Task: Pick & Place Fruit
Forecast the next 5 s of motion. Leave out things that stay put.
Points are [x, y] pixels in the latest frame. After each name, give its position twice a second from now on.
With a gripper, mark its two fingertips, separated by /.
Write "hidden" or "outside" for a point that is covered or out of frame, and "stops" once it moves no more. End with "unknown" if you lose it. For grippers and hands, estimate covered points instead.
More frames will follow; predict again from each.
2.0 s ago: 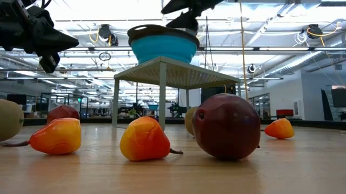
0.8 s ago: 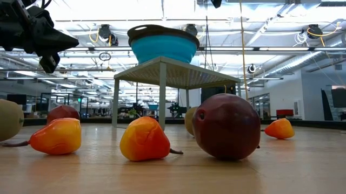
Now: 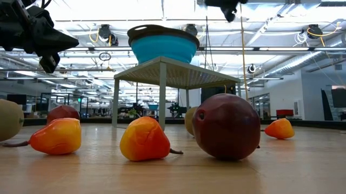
robot's left gripper: [78, 42]/[78, 41] [79, 42]/[79, 41] [80, 38]/[79, 37] [80, 38]/[79, 37] [80, 32]/[79, 30] [80, 27]/[80, 26] [83, 16]/[83, 15] [93, 3]/[93, 1] outside outside outside
robot's right gripper: [207, 2]/[207, 2] [234, 5]/[234, 5] [253, 12]/[253, 12] [263, 18]/[263, 18] [267, 30]/[267, 30] [268, 38]/[268, 38] [267, 43]/[267, 43] stops

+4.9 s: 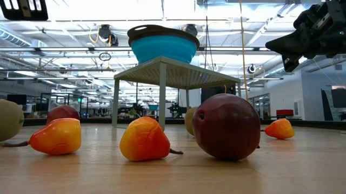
robot's left gripper: outside [18, 20]/[18, 20] outside [5, 60]/outside [16, 68]/outside [24, 74]/outside [20, 95]/outside [20, 115]/outside [26, 118]/outside [10, 148]/outside [2, 148]/outside

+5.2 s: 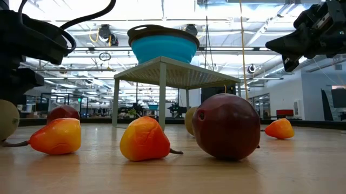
brown kiwi: [0, 120] [24, 46] [73, 0] hidden hidden hidden hidden hidden hidden hidden hidden
robot's left gripper: outside [44, 72]/[29, 60] [92, 7]/outside outside outside outside outside outside outside outside outside

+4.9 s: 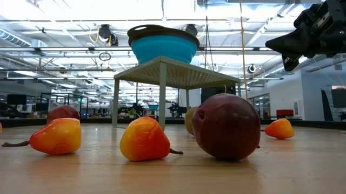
brown kiwi: hidden hidden [152, 0] [158, 15] hidden hidden hidden hidden hidden hidden hidden
robot's left gripper: outside outside [159, 1]/outside [161, 27]/[166, 25] [163, 40]/[168, 39] [159, 52]/[163, 53] [158, 52]/[163, 52] [158, 52]/[163, 52] [158, 48]/[163, 49] [158, 24]/[164, 21] [152, 23]/[157, 21]

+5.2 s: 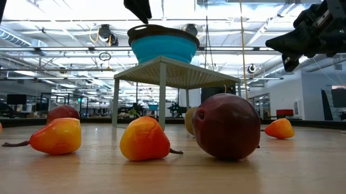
robot's left gripper: [147, 23]/[150, 18] outside [118, 7]/outside [107, 7]/[109, 2] [100, 7]/[100, 7] outside outside outside outside outside [54, 1]/outside
robot's right gripper: [266, 44]/[266, 44] [265, 45]/[265, 45] [261, 38]/[261, 38] [256, 32]/[256, 32] [248, 13]/[248, 13] outside outside outside outside outside [200, 27]/[200, 27]

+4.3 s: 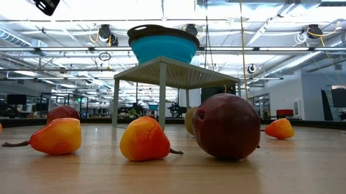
robot's left gripper: outside outside [51, 4]/[50, 3] [52, 10]/[51, 9] stops
robot's right gripper: outside [202, 9]/[202, 9] [204, 34]/[204, 34] [206, 34]/[202, 35] [212, 33]/[196, 36] [215, 34]/[190, 40] [214, 82]/[186, 79] [218, 98]/[190, 93] [214, 113]/[189, 105] [217, 127]/[192, 117] [218, 128]/[195, 120]

